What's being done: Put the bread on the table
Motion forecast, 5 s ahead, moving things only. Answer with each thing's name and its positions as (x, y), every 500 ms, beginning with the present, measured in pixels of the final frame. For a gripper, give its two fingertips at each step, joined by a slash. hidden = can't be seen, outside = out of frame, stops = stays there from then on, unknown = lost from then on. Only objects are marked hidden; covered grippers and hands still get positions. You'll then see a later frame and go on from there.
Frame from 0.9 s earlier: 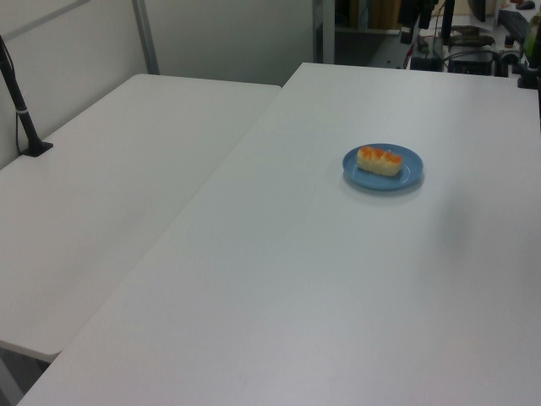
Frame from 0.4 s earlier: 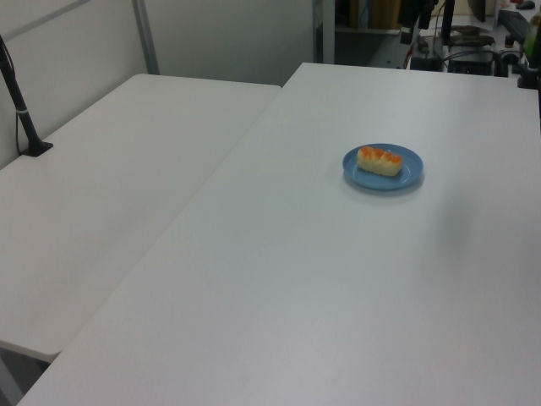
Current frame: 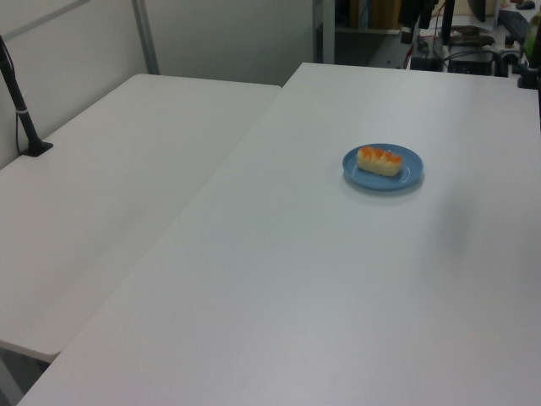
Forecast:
bread with orange-brown top: (380, 161) (380, 161) (380, 161) (380, 161) (380, 161) (380, 161) (379, 161) (374, 159) (363, 146) (351, 175) (349, 202)
gripper: (421, 28)/(405, 43) (425, 24)/(411, 39) (427, 47)/(417, 63) (408, 89)/(398, 106) (405, 120)/(394, 137) (396, 141)/(382, 157) (391, 152)/(377, 167) (384, 165)/(378, 172) (373, 148)/(370, 151) (358, 179)/(357, 182) (360, 209)/(359, 213)

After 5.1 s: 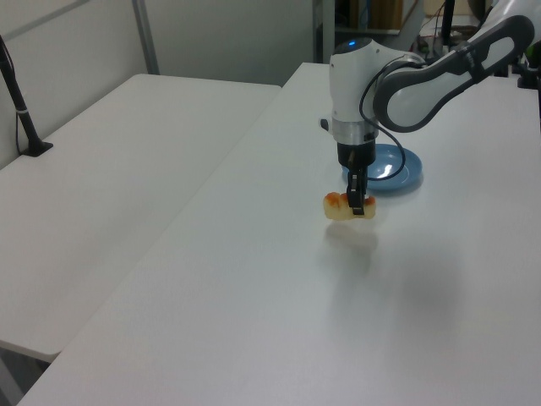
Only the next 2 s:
bread with orange-brown top: (349, 206) (355, 217) stops
gripper: (359, 210)/(358, 214) (361, 205)/(357, 222) (362, 180)/(355, 202) (402, 82)/(388, 101) (435, 29)/(417, 44)

